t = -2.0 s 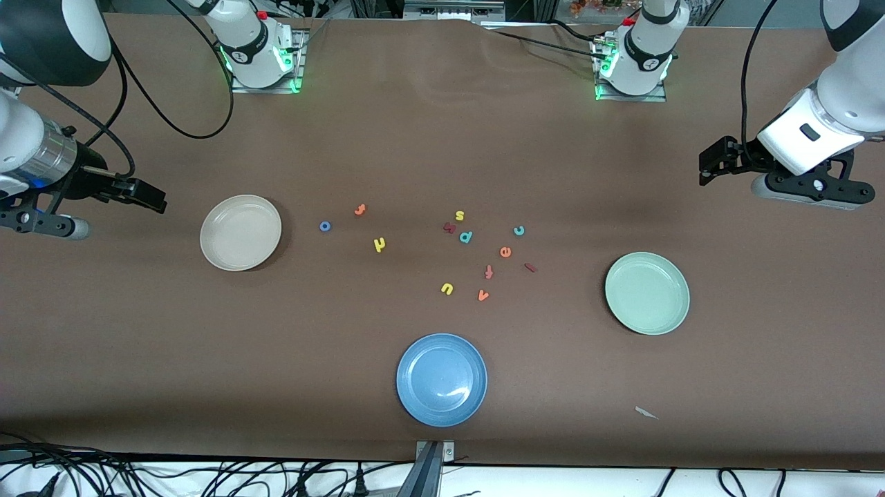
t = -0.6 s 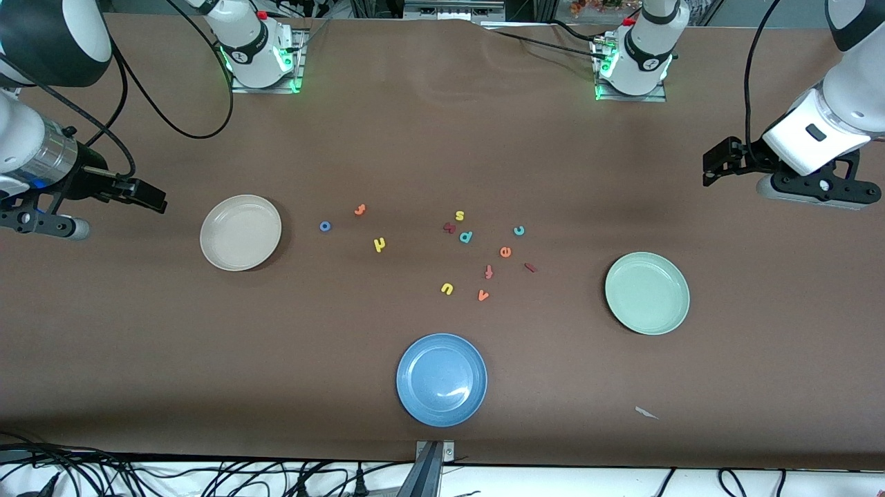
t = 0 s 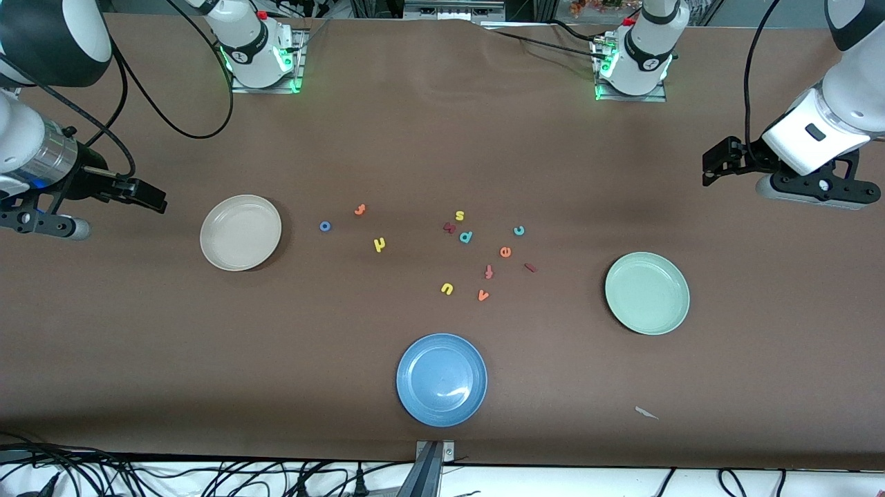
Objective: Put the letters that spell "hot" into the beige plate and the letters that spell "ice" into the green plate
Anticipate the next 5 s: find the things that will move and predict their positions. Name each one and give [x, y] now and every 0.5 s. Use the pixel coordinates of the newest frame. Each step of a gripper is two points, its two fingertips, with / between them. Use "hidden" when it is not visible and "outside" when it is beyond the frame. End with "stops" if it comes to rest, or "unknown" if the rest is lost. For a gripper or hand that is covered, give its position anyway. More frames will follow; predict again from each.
robot's left gripper: [705, 181]/[760, 188] [689, 172]/[743, 181] [631, 180]/[678, 194] [588, 213]/[630, 230] [540, 227]/[577, 246] [538, 228]/[575, 247] [519, 225]/[554, 244] [494, 230]/[520, 246] [501, 244]/[519, 255] [498, 247]/[517, 257] [501, 250]/[510, 255]
robot's right gripper: [113, 199]/[163, 208] [114, 198]/[164, 207] [116, 197]/[166, 207] [123, 197]/[173, 207] [160, 197]/[207, 209] [246, 207]/[287, 217] [292, 222]/[327, 228] [307, 229]/[336, 229] [311, 225]/[337, 224] [316, 224]/[338, 223] [319, 226]/[337, 225]

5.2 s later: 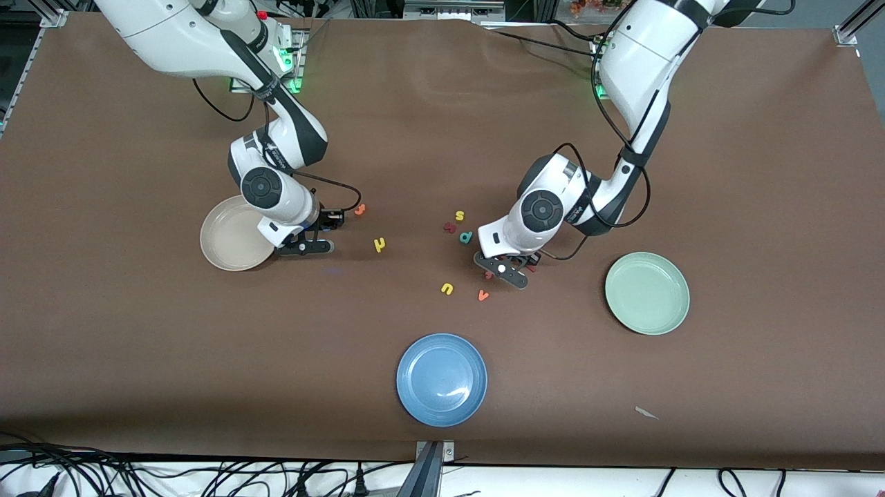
robot's left gripper: [501, 251]/[510, 256] [539, 270]/[549, 276] [619, 295]/[629, 301] [627, 295]/[637, 300] [627, 294]/[637, 300] [619, 288]/[641, 301] [578, 283]/[613, 300] [518, 264]/[555, 265] [510, 257]/[532, 250] [523, 261]/[533, 256] [519, 268]/[527, 263]
robot's right gripper: [321, 226]/[335, 225] [324, 227]/[333, 226] [307, 223]/[318, 223] [238, 230]/[249, 230] [217, 231]/[228, 230] [206, 234]/[235, 232] [254, 219]/[290, 224] [323, 202]/[354, 213] [340, 201]/[367, 211] [347, 202]/[371, 210] [350, 204]/[371, 211]

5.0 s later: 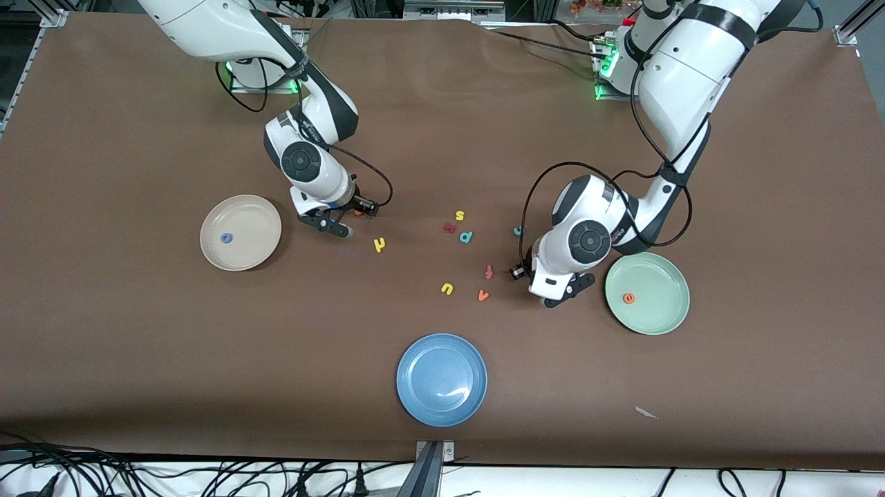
orange letter t: [359, 210] [359, 210] [359, 210] hidden hidden hidden hidden hidden hidden [249, 231] [249, 231]
robot's left gripper: [520, 267]/[528, 262] [522, 270]/[531, 266] [524, 268]/[533, 265] [521, 265]/[530, 262] [523, 265]/[527, 263] [523, 268]/[527, 267] [559, 277]/[563, 276] [614, 293]/[618, 292] [637, 296]/[641, 295] [635, 280]/[639, 280] [634, 276]/[643, 275]
robot's right gripper: [349, 203]/[371, 211] [352, 205]/[368, 211] [355, 206]/[365, 209] [357, 207]/[363, 209] [325, 209]/[332, 211] [252, 222]/[259, 224] [243, 226]/[251, 227] [228, 228]/[257, 232] [264, 232]/[302, 231] [307, 239]/[344, 232] [341, 247]/[375, 238]

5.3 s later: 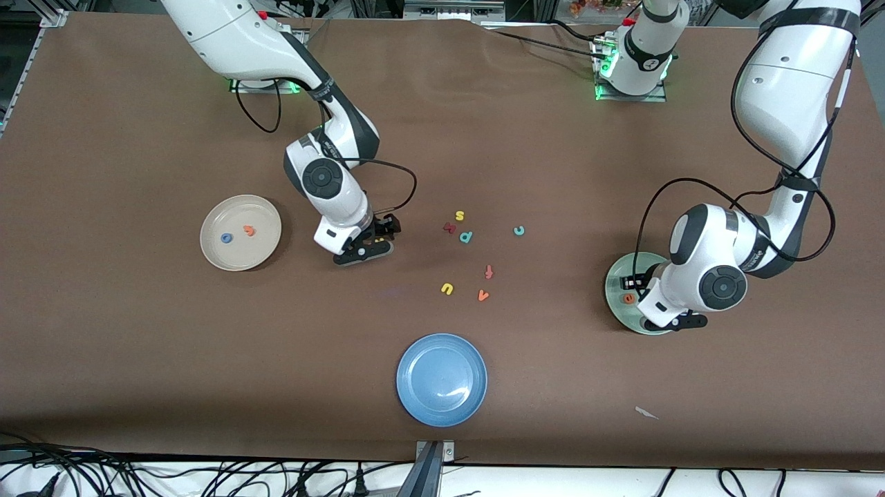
robot's left gripper: [628, 279]/[651, 277] [612, 286]/[650, 284] [602, 282]/[640, 283] [582, 274]/[620, 277] [548, 242]/[586, 245] [538, 239]/[576, 240] [520, 240]/[557, 242] [498, 231]/[534, 235] [509, 226]/[534, 229] [509, 230]/[521, 231] [513, 234]/[523, 234]
robot's right gripper: [357, 245]/[391, 236] [365, 248]/[394, 240] [371, 249]/[389, 244] [375, 249]/[386, 247] [371, 253]/[381, 252] [336, 256]/[347, 255] [275, 243]/[286, 244] [240, 222]/[251, 223] [240, 212]/[251, 214] [239, 214]/[249, 216] [230, 216]/[256, 221]

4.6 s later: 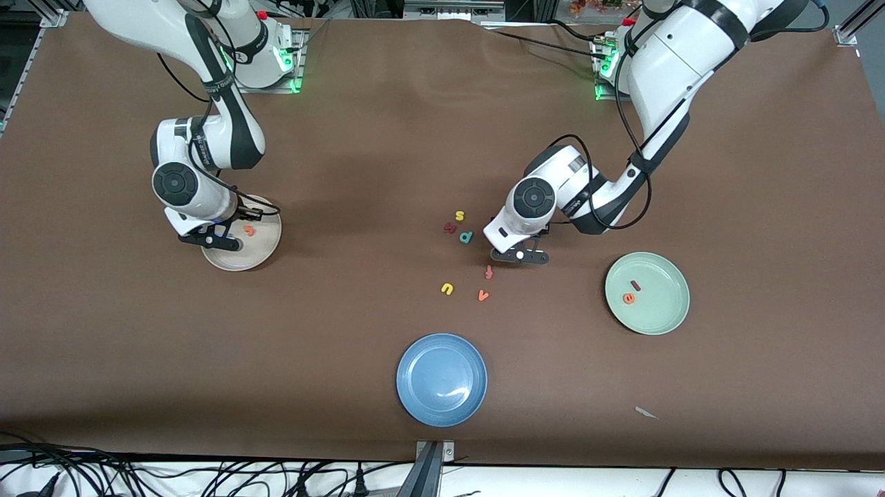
robot's left gripper: [511, 231]/[521, 232] [514, 236]/[524, 236] [535, 250]/[546, 249] [563, 259]/[574, 259] [574, 259]/[585, 259] [604, 271]/[615, 273] [642, 284]/[654, 285] [649, 283]/[664, 285] [646, 294]/[688, 301] [646, 266]/[693, 274] [672, 245]/[722, 260]
robot's right gripper: [239, 215]/[250, 217] [226, 218]/[257, 224] [192, 221]/[234, 230] [155, 225]/[202, 234] [127, 232]/[176, 243] [116, 237]/[165, 246] [103, 235]/[152, 245] stops

